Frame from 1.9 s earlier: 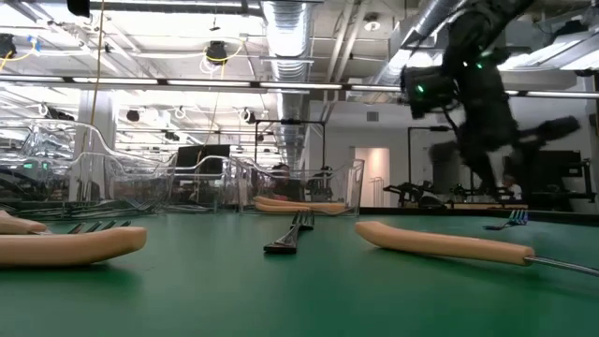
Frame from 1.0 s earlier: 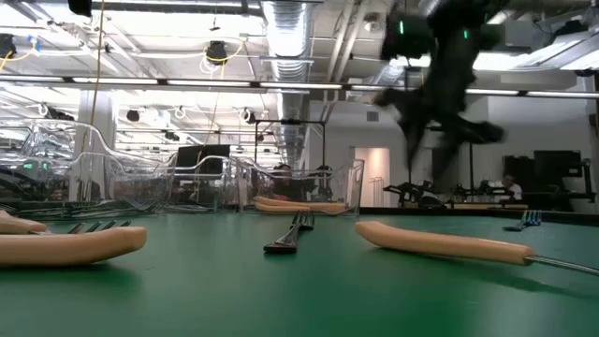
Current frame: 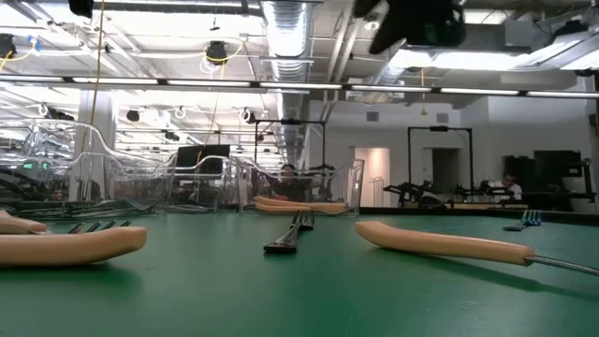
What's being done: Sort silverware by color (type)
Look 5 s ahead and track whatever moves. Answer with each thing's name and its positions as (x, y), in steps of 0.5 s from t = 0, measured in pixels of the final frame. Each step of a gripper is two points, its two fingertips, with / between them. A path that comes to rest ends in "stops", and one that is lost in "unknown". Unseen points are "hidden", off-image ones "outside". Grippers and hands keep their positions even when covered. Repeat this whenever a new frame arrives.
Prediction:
wooden-handled fork: (470, 247) (470, 247) (470, 247) (470, 247) (479, 245) (489, 243) (483, 239) (425, 198) (362, 127) (292, 87) (279, 72)
robot's right gripper: (352, 25)/(369, 59) (371, 109)/(390, 124) (380, 159)/(423, 172) (411, 212)/(453, 223) (415, 256)/(448, 254) (447, 266)/(467, 262) (429, 248)/(437, 248) (358, 198)/(365, 200) (316, 115)/(322, 118) (259, 58)/(263, 64) (262, 62)/(265, 65)

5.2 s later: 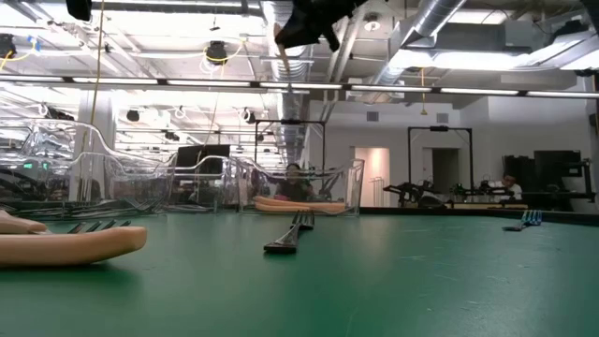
wooden-handled fork: (286, 67) (306, 132) (313, 183) (301, 205) stops
robot's left gripper: outside outside outside outside outside outside outside outside (138, 7)/outside (137, 6)/outside (129, 33)/(134, 11)
robot's right gripper: (273, 45)/(276, 48) (287, 120)/(289, 120) (287, 157)/(291, 157) (282, 146)/(291, 147) (289, 31)/(298, 38) outside outside outside outside outside outside

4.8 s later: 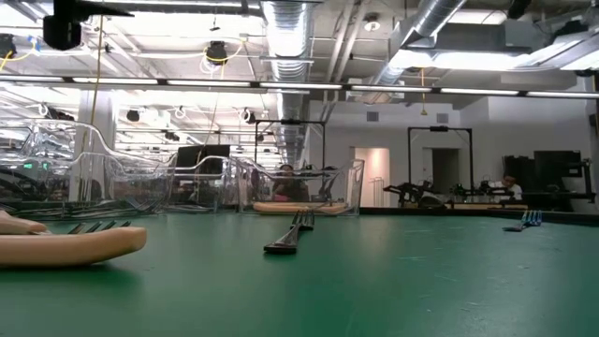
robot's left gripper: (135, 14)/outside (128, 34)/(133, 13) (129, 15)/outside outside outside outside outside outside outside (61, 52)/(11, 24) (69, 81)/(13, 72)
robot's right gripper: outside outside outside outside outside outside/(276, 37) (326, 65)/(353, 83) (349, 77)/(372, 90) (354, 80)/(378, 91) (351, 133)/(381, 138) (355, 142)/(386, 148)

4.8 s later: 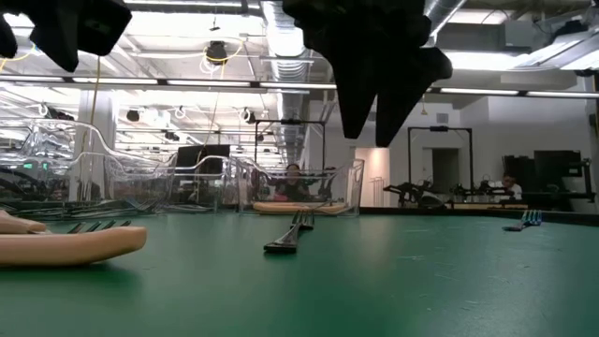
wooden-handled fork: (42, 228) (42, 228) (42, 228) (46, 228) (52, 227) (58, 226) hidden hidden hidden hidden hidden
robot's left gripper: (69, 67)/(15, 52) (65, 107)/(3, 99) (69, 161)/(15, 165) (37, 236)/outside outside (12, 240)/outside (117, 86)/(111, 82) outside outside outside outside
robot's right gripper: (351, 143)/(383, 148) (358, 141)/(389, 148) (359, 140)/(389, 148) (363, 139)/(393, 146) (366, 137)/(395, 145) (350, 124)/(383, 137) outside/(316, 17) outside outside outside outside

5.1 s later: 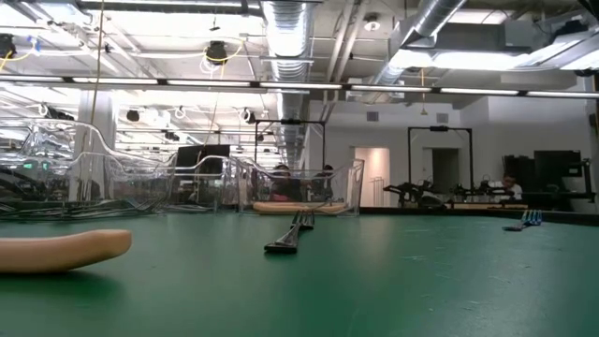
wooden-handled fork: hidden hidden hidden hidden (294, 90) (319, 177) (311, 188) (312, 196) (313, 203) stops
robot's left gripper: outside outside outside outside outside outside (170, 10)/outside (169, 12)/outside (172, 9)/outside (185, 14)/outside (186, 8)/outside
robot's right gripper: outside outside outside outside (281, 74)/(282, 74) (305, 172)/(306, 171) (299, 188)/(300, 187) (301, 179)/(304, 177) (290, 105)/(295, 106) outside outside

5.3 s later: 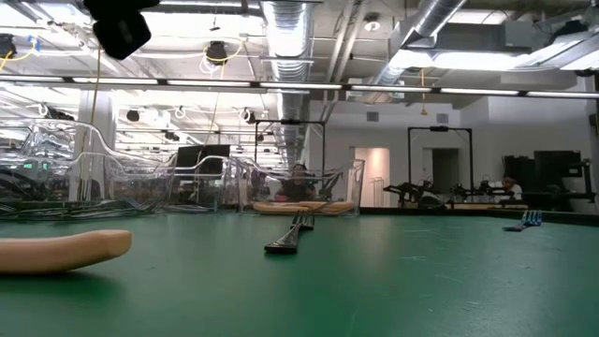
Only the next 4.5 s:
robot's left gripper: outside outside outside outside outside (5, 63)/outside (16, 68)/outside (19, 67)/outside stops
robot's right gripper: outside outside/(410, 10) (383, 28)/(368, 48) (307, 116)/(308, 127) (303, 196)/(305, 197) (297, 195)/(300, 202) (312, 213)/(313, 217) (312, 215)/(312, 215) (286, 181)/(286, 181) (291, 155)/(286, 157)

